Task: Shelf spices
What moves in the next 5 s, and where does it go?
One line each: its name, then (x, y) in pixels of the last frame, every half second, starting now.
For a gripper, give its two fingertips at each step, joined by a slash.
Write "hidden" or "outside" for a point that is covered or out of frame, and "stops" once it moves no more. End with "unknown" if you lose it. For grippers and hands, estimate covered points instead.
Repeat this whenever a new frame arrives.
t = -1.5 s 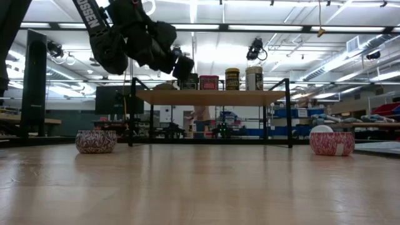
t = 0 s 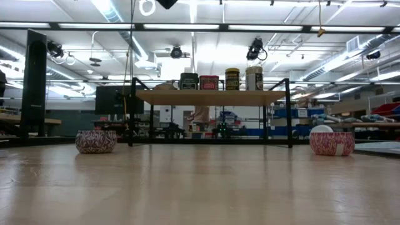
robot's left gripper: (163, 1)/(163, 1) (168, 29)/(168, 29) (160, 55)/(160, 55) (156, 73)/(156, 73) (174, 17)/(174, 17) outside outside outside outside (102, 6)/(102, 6) (103, 18)/(103, 18)

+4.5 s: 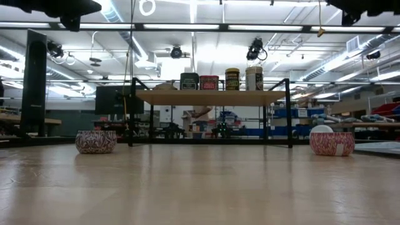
robot's left gripper: (102, 6)/(102, 6) (103, 18)/(103, 18) (103, 32)/(103, 32) (104, 55)/(104, 55) (109, 62)/(109, 62) (116, 69)/(116, 69) stops
robot's right gripper: outside outside (338, 24)/(338, 24) (331, 40)/(331, 40) (318, 55)/(318, 55) (308, 70)/(308, 70) stops

